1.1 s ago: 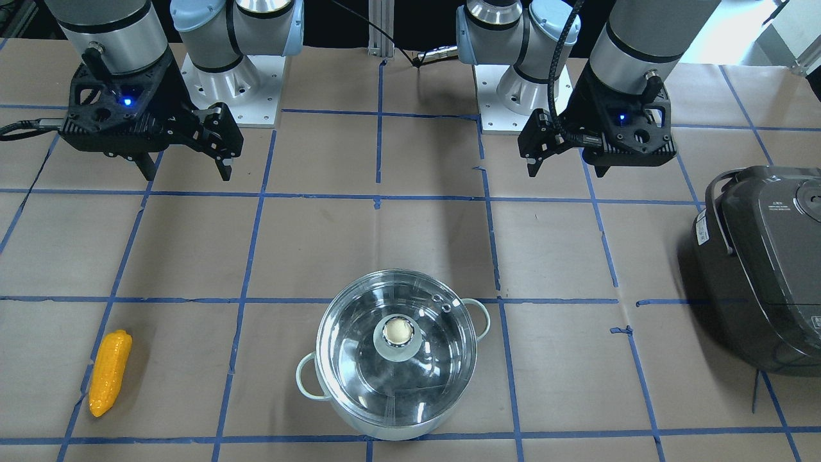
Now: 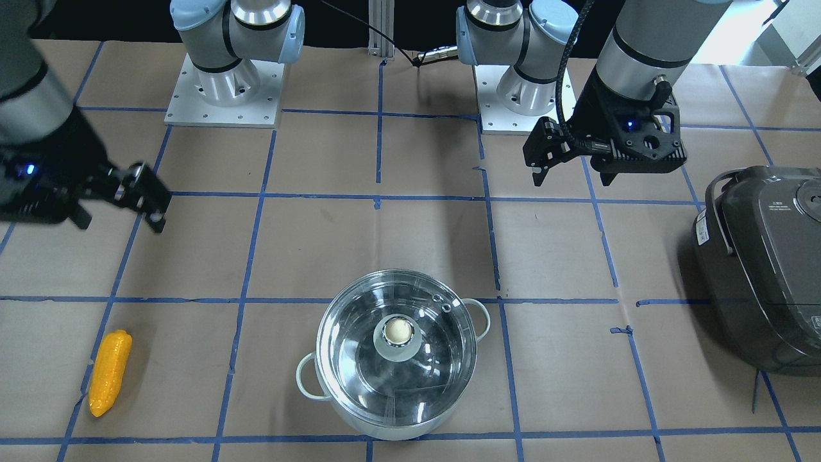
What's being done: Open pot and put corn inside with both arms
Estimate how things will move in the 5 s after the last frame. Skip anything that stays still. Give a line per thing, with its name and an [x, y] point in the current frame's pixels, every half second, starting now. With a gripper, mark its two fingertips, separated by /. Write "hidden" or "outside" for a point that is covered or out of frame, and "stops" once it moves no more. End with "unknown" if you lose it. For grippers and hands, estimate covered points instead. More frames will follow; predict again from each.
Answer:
yellow corn cob: [110, 372] [110, 372] [110, 372] [113, 371] [129, 363] [146, 355] [173, 346] [235, 339] [334, 353] [369, 362] [394, 368]
glass pot lid: [396, 344] [396, 344] [396, 344] [396, 344] [396, 344] [396, 344] [417, 341] [493, 334] [572, 348] [577, 362] [580, 373]
robot's left gripper: [600, 183]/[538, 183] [569, 239]/[503, 237] [462, 319]/[398, 317] [440, 328]/[379, 327] [432, 328]/[372, 325] [428, 330]/[372, 328] [415, 331]/[383, 329] [514, 316]/[479, 314] [597, 339]/[565, 338] [602, 362]/[573, 361] [599, 364]/[572, 362]
robot's right gripper: [161, 231]/[93, 228] [120, 352]/[56, 353] [128, 383]/[75, 384] [137, 379]/[93, 380] [131, 378]/[103, 378] [131, 370]/[108, 370] [195, 349]/[169, 350] [246, 344]/[219, 343] [372, 360]/[346, 359] [411, 367]/[388, 367] [413, 366]/[383, 368]

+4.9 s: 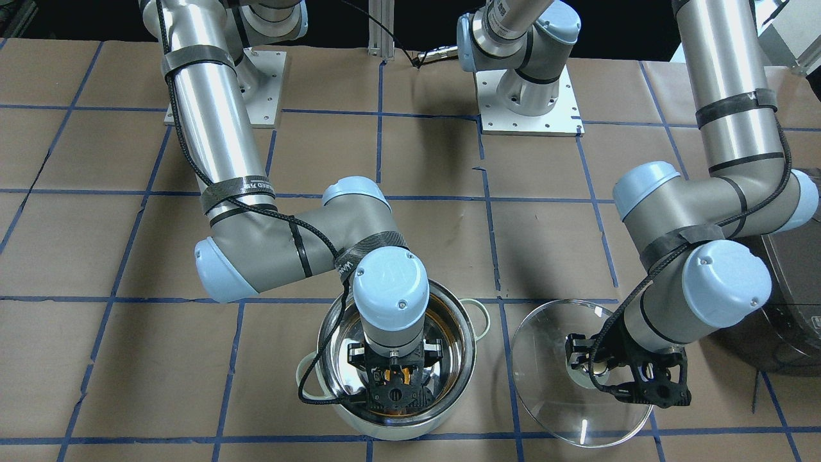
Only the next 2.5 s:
robot's left gripper: [601, 364]/[574, 362] [595, 364]/[567, 363] [616, 362]/[566, 360] [639, 286]/[580, 283] [619, 193]/[556, 186] [605, 180]/[542, 172]
robot's right gripper: [410, 366]/[386, 368] [420, 358]/[365, 361] [329, 295]/[264, 293] [262, 204]/[198, 198] [253, 178]/[186, 175] [249, 178]/[180, 178]

